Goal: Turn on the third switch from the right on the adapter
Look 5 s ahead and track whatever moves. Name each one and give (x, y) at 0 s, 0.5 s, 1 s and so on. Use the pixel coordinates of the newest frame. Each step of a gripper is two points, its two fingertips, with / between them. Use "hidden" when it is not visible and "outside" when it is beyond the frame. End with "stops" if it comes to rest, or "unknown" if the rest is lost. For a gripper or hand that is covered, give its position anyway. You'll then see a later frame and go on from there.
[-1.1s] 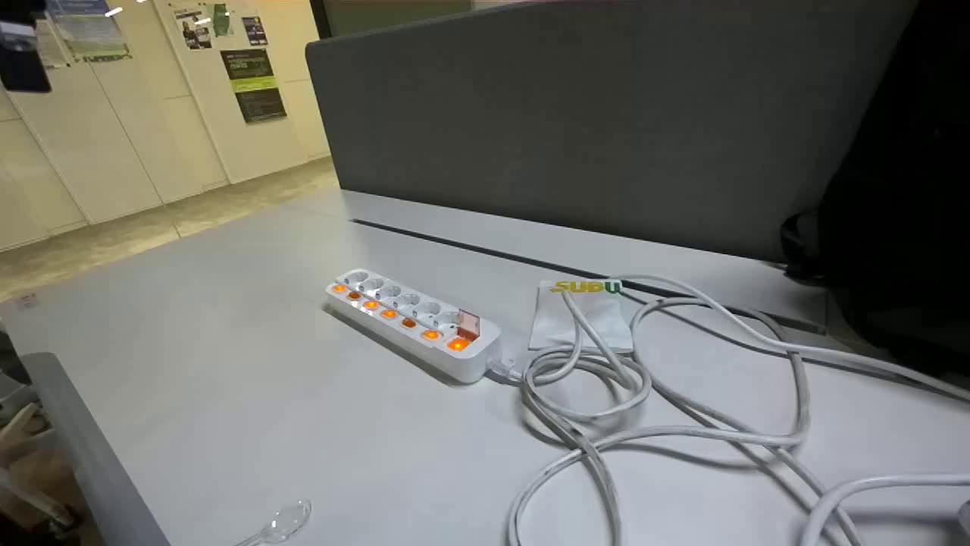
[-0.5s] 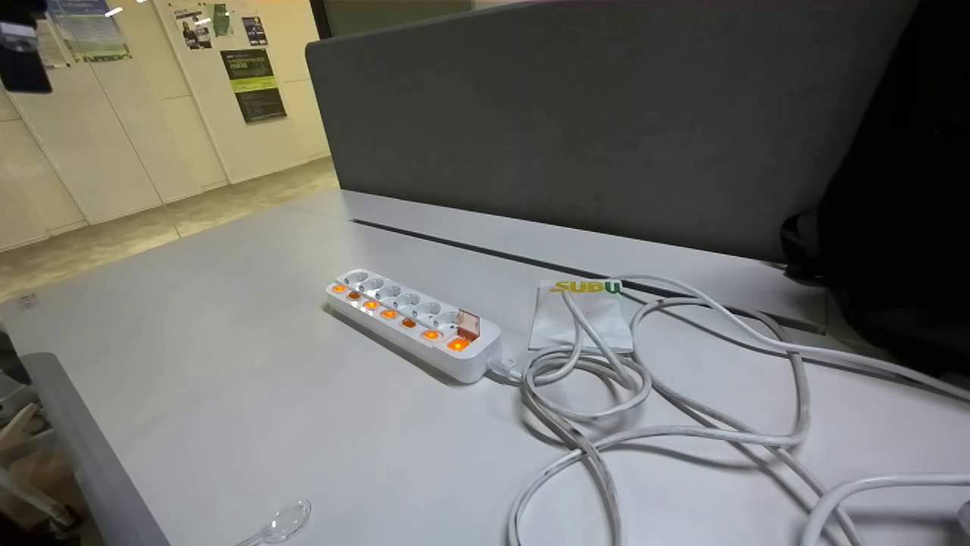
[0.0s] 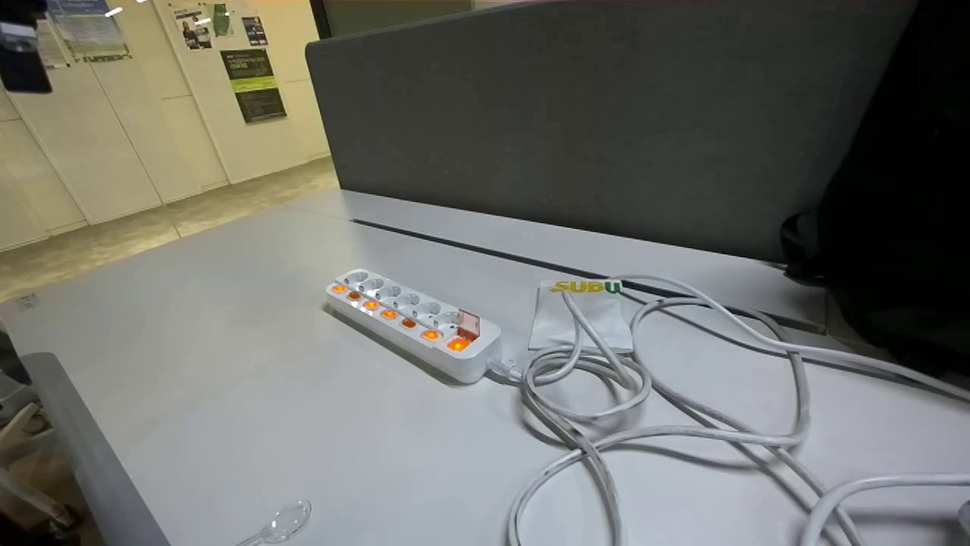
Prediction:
black robot gripper: (0, 105)/(30, 88) (66, 116)/(114, 101) (254, 150)/(280, 142) (322, 202)/(338, 197) (347, 259)/(357, 256) (360, 272)/(368, 269) (370, 277)/(380, 274) (398, 298)/(406, 294) (411, 321)/(419, 318) stops

